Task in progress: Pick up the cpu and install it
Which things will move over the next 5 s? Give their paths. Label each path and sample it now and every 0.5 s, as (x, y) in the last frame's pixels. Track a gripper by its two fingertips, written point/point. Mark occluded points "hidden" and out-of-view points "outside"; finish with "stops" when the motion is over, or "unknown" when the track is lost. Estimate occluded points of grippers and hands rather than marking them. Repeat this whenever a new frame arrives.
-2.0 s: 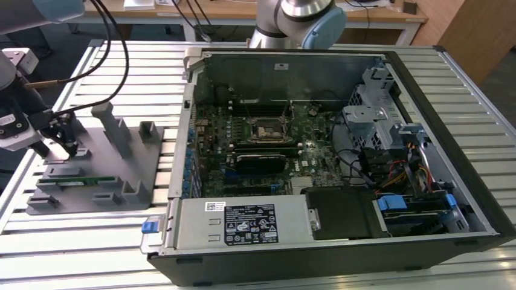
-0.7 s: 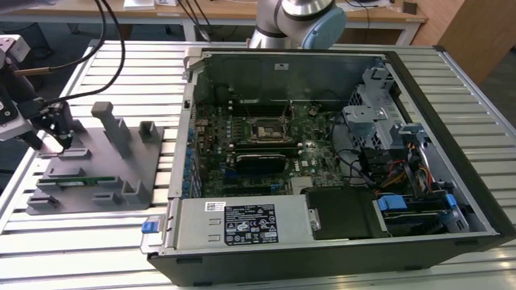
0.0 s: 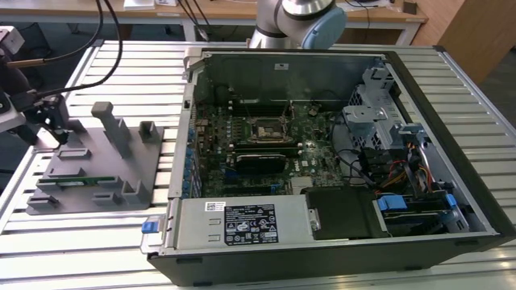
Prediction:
square silver CPU chip: (46, 140) (43, 137) (39, 134) (35, 129) (29, 124) (23, 117) (17, 110) (11, 101) (4, 91) (2, 84) (2, 81)
gripper: (69, 146)/(45, 148) (67, 143)/(42, 145) (63, 139)/(38, 141) (60, 134)/(34, 136) (55, 129)/(29, 130) (51, 122)/(23, 124) (46, 115)/(17, 117) (40, 108)/(11, 110) (35, 100)/(6, 102) (30, 92)/outside (29, 90)/outside

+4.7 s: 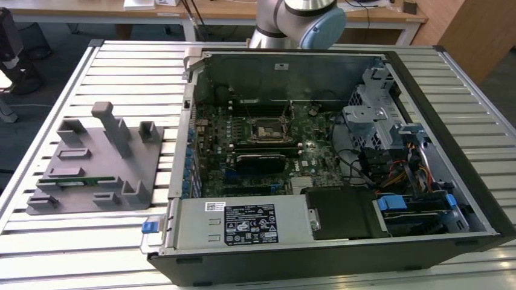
square silver CPU chip: (1, 81) (3, 80) (9, 80) (24, 80) (44, 80) (60, 80) (76, 80) (90, 80) (104, 80) (118, 80) (134, 80)
gripper: (29, 90)/outside (31, 90)/(1, 92) (42, 90)/(12, 91) (58, 90)/(28, 91) (73, 89)/(44, 91) (88, 89)/(59, 91) (100, 89)/(71, 91) (114, 89)/(85, 91) (129, 89)/(100, 90) (143, 89)/(115, 90) (158, 89)/(130, 90)

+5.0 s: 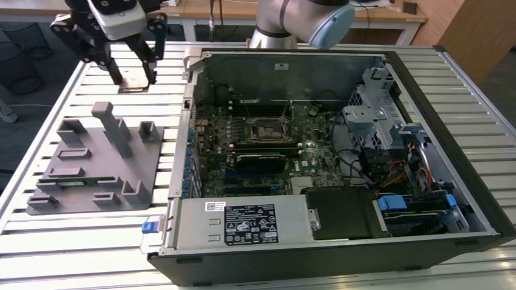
square silver CPU chip: (134, 80) (148, 80) (163, 80) (177, 80) (193, 80) (209, 80) (223, 79) (237, 79) (251, 78) (260, 78) (269, 78)
gripper: (158, 89)/(130, 90) (171, 88)/(144, 90) (184, 88)/(157, 90) (197, 88)/(170, 89) (215, 88)/(189, 89) (228, 88)/(202, 89) (240, 86)/(215, 88) (251, 84)/(226, 86) (263, 84)/(238, 85) (276, 84)/(251, 85) (285, 84)/(260, 85)

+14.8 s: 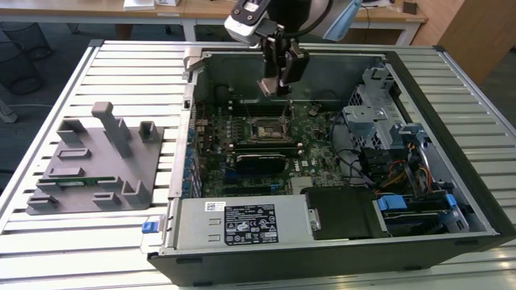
square silver CPU chip: (273, 86) (273, 87) (272, 88) (272, 89) (270, 90) (269, 91) (267, 91) (267, 93) (266, 96) (265, 99) (265, 101)
gripper: (280, 99)/(271, 84) (279, 100)/(271, 85) (277, 103)/(271, 87) (275, 104)/(270, 89) (271, 104)/(267, 89) (270, 105)/(266, 89) (269, 106)/(266, 91) (268, 108)/(266, 93) (268, 110)/(266, 95) (268, 114)/(265, 99) (268, 116)/(265, 101)

